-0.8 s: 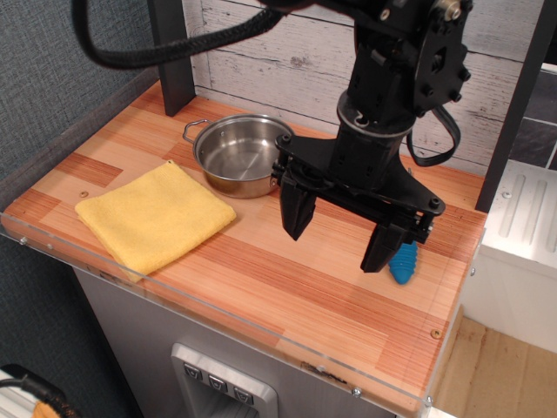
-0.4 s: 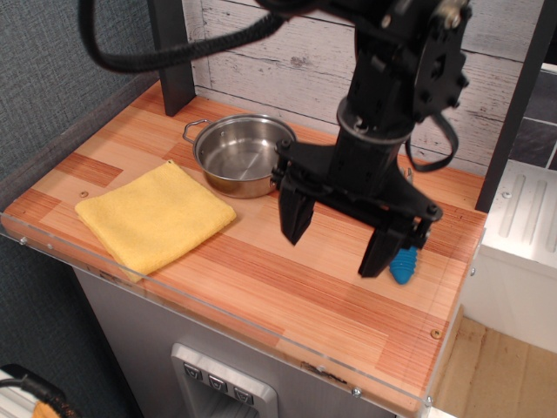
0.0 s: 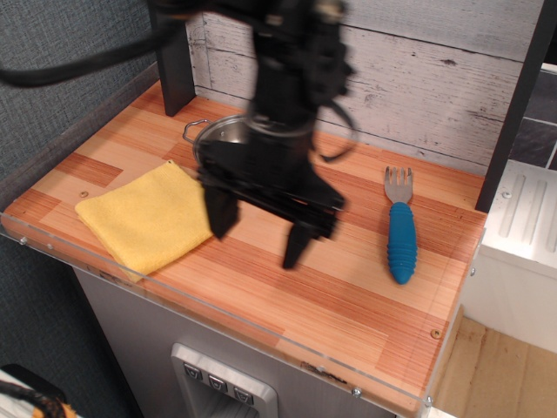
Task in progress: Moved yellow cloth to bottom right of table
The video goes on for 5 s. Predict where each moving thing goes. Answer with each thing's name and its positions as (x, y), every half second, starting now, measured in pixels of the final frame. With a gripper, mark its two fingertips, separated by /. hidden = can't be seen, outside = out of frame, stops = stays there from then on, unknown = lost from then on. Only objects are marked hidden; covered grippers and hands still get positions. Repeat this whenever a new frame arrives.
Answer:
yellow cloth: (155, 219) (155, 219) (155, 219) (155, 219) (170, 223) (184, 237) (218, 253) (252, 271) (275, 284) (280, 285) (276, 282)
black robot gripper: (219, 239)/(288, 268) (143, 217)/(204, 242) (98, 204)/(141, 220) (118, 218)/(132, 222) (144, 231)/(151, 233) (160, 247)/(168, 249) (191, 262)/(200, 264) (225, 279)/(235, 280) (248, 292)/(258, 294) (243, 286)/(261, 287) (224, 258)/(258, 260)

